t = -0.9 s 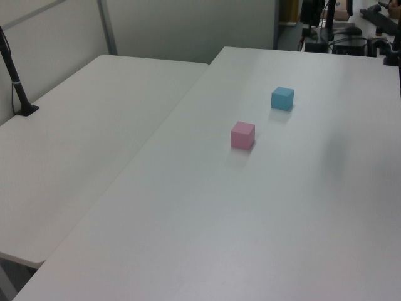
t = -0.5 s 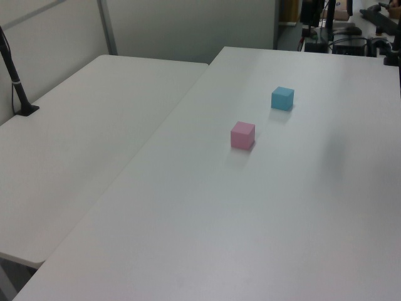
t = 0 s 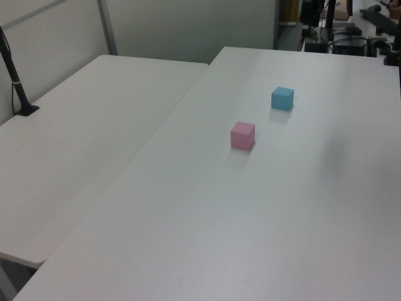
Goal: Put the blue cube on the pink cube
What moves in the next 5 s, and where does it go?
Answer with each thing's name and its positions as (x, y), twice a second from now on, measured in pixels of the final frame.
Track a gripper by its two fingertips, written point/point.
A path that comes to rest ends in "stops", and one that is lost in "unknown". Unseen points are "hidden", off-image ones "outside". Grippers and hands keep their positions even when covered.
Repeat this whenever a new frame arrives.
blue cube: (283, 98) (283, 98) (283, 98) (283, 98) (283, 98) (283, 98) (283, 98) (283, 98) (278, 96) (262, 97) (250, 109)
gripper: (314, 27)/(306, 37) (314, 28)/(306, 38) (315, 28)/(306, 38) (315, 27)/(312, 37) (299, 41)/(292, 52) (288, 72)/(280, 85) (289, 83)/(279, 96) (291, 89)/(281, 102) (287, 92)/(280, 99) (269, 92)/(261, 100) (258, 103)/(249, 111)

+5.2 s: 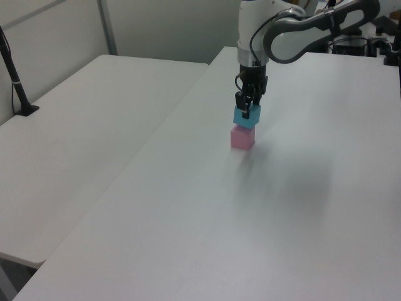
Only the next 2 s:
gripper: (256, 110)/(246, 118) (258, 110)/(243, 123) (263, 85)/(246, 97) (298, 39)/(282, 51) (313, 22)/(301, 34)

